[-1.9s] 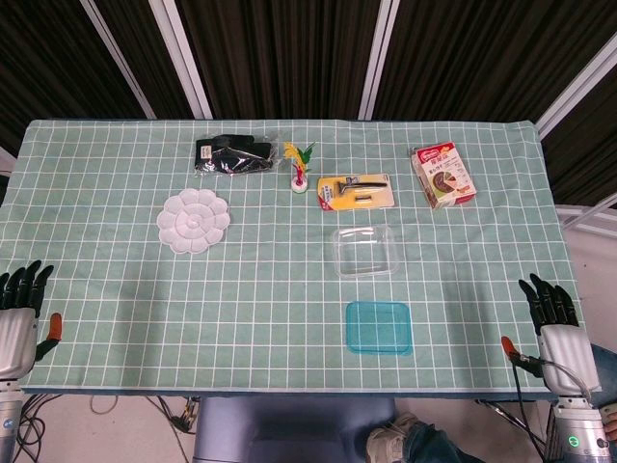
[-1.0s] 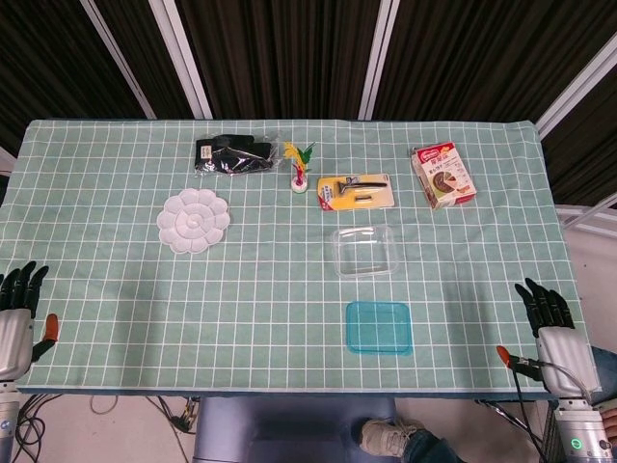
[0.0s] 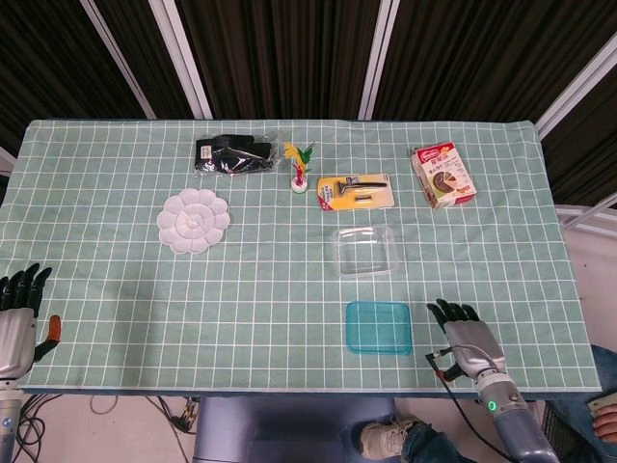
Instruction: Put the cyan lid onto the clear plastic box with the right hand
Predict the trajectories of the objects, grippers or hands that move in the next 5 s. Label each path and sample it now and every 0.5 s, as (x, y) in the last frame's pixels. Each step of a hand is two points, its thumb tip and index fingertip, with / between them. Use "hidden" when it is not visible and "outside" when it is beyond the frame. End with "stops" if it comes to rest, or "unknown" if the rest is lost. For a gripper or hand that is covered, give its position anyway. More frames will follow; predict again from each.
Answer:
right robot hand: (437, 372)/(428, 305) (401, 369)/(396, 303) (381, 365)/(377, 300) (374, 361)/(368, 298) (373, 359)/(367, 296) (377, 358)/(371, 294) (378, 358)/(372, 294) (377, 357)/(371, 294) (376, 356)/(371, 293) stops

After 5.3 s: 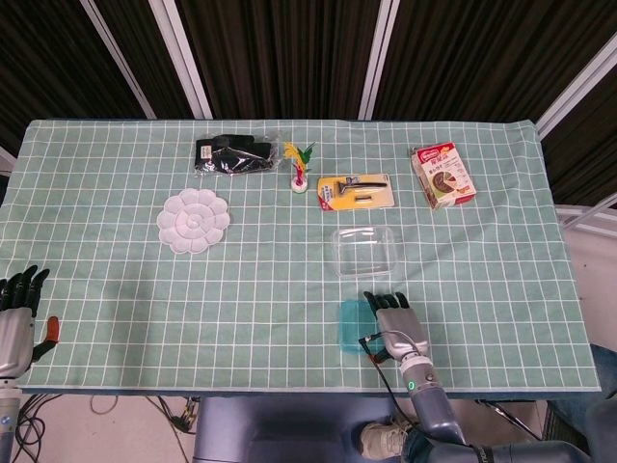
cyan lid: (372, 326) (371, 323) (380, 311) (385, 286) (383, 255) (376, 245) (369, 249) stops
right robot hand: (370, 356)/(364, 292) (370, 354)/(365, 289) (380, 343)/(374, 275) (387, 317)/(376, 249) (387, 283)/(372, 219) (379, 271)/(367, 209) (371, 274)/(358, 214) (368, 276)/(354, 216) stops

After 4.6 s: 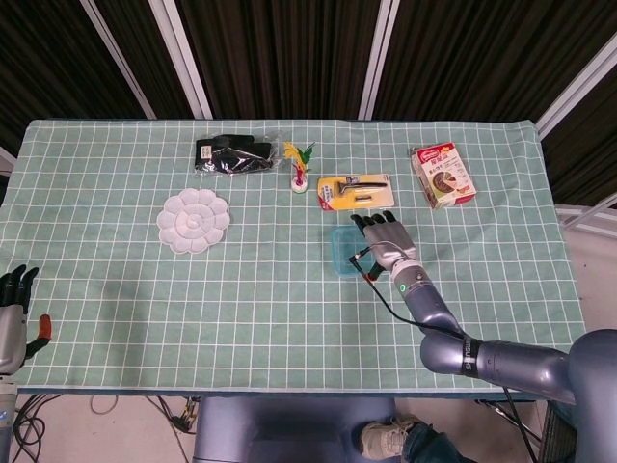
right robot hand: (365, 277)/(351, 216) (368, 277)/(354, 217) (369, 277)/(355, 217) (368, 277)/(354, 217) (368, 273)/(356, 219) (370, 264)/(358, 218) (362, 255)/(353, 215) (342, 248)/(340, 236) (341, 249)/(341, 240) (342, 252)/(343, 244) (344, 255)/(345, 247)

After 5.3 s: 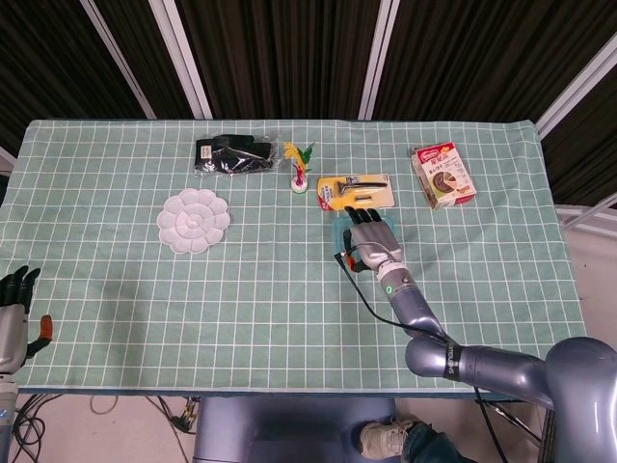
right robot hand: (347, 257)/(347, 249) (348, 259)/(347, 250) (351, 248)/(349, 240) (355, 230)/(356, 222) (345, 225)/(347, 219) (367, 221)/(369, 216) (380, 222)/(381, 218) (382, 224)/(383, 221) (383, 224)/(384, 220) (373, 216)/(375, 210) (349, 220)/(351, 215)

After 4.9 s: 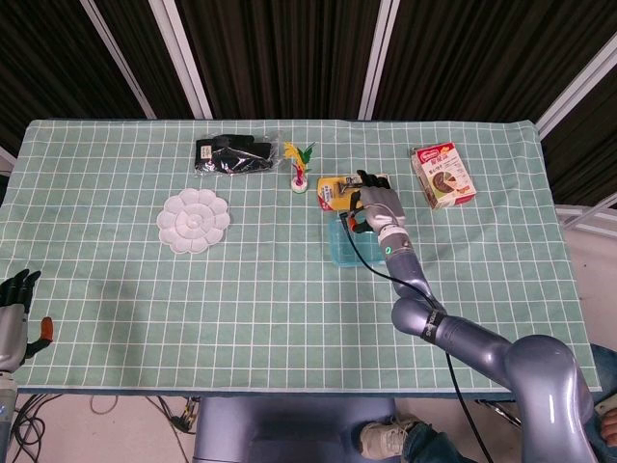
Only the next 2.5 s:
right robot hand: (351, 219)/(353, 214) (339, 224)/(341, 219) (339, 223)/(341, 220) (341, 225)/(342, 222) (344, 223)/(345, 219) (375, 222)/(377, 188)

